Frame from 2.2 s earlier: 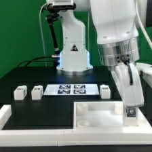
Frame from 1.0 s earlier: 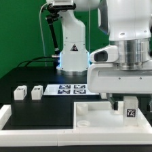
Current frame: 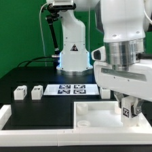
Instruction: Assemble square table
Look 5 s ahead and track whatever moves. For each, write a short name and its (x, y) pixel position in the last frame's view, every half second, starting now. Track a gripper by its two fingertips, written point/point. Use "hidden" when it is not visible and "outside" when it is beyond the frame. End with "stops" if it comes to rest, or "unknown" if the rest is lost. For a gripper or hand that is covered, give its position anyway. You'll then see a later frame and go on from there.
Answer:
gripper: (125, 109)/(134, 112) (130, 108)/(132, 113) (131, 108)/(130, 113) (132, 106)/(129, 117) (137, 87)/(136, 95) (137, 88)/(136, 97) (140, 82)/(141, 89) (137, 79)/(148, 83) (131, 81)/(150, 83) (127, 84)/(148, 84) (122, 86)/(145, 84)

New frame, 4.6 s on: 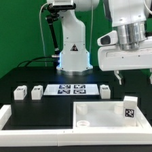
white table leg: (105, 92) (105, 92) (105, 92) (105, 92) (105, 92) (105, 92) (105, 92) (106, 92) (106, 92) (104, 81) (101, 71)
gripper: (126, 84)/(148, 84) (119, 87)/(142, 85) (101, 92)/(121, 89) (100, 91)/(120, 88) (96, 90)/(115, 88) (96, 91)/(115, 90) (96, 93)/(115, 93) (98, 93)/(115, 93) (102, 93)/(110, 93) (100, 89)/(108, 88) (96, 67)/(105, 66)

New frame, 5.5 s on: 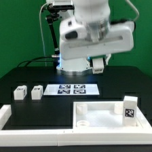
white table leg: (98, 66) (93, 62) (86, 77) (78, 82) (70, 90) (82, 98) (79, 100) (77, 99) (84, 102) (85, 106) (84, 110)
gripper: (93, 65)/(102, 64) (87, 59)/(98, 58) (79, 72)/(91, 72) (71, 75)/(84, 75) (65, 82)/(77, 83) (75, 92)/(88, 92) (75, 93)/(88, 93) (66, 91)/(79, 90) (77, 95)/(89, 94) (76, 98)/(88, 97) (77, 103)/(89, 102)

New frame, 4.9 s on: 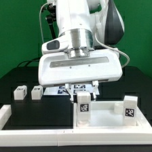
gripper: (77, 102)/(89, 101) (76, 103)/(91, 102) (70, 104)/(97, 101) (69, 104)/(96, 101) (72, 106)/(99, 102) (78, 105)/(104, 98) (68, 105)/(95, 100) (72, 108)/(99, 102) (79, 106)/(92, 105) (78, 105)/(90, 106) (83, 104)/(89, 108)

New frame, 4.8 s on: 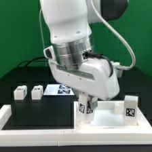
white table leg: (86, 110) (85, 111) (84, 111) (84, 111) (83, 112) (82, 112) (82, 112) (84, 112) stops
gripper: (83, 103)/(91, 107) (83, 105)/(89, 109) (75, 105)/(98, 107) (69, 108)/(97, 103) (72, 110)/(89, 106) (75, 109)/(87, 108) (75, 107)/(83, 110) (77, 105)/(80, 110) (78, 104)/(89, 111) (73, 107)/(99, 109) (72, 107)/(95, 107)

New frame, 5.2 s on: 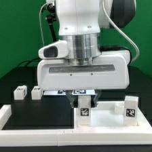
gripper: (76, 107)/(93, 107) (77, 106)/(88, 108) (79, 104)/(82, 109) (78, 104)/(84, 111) (75, 105)/(95, 110) (70, 108)/(98, 108) (77, 108)/(90, 109) (77, 108)/(87, 110) (80, 106)/(81, 110) (80, 104)/(85, 112) (76, 106)/(94, 112)

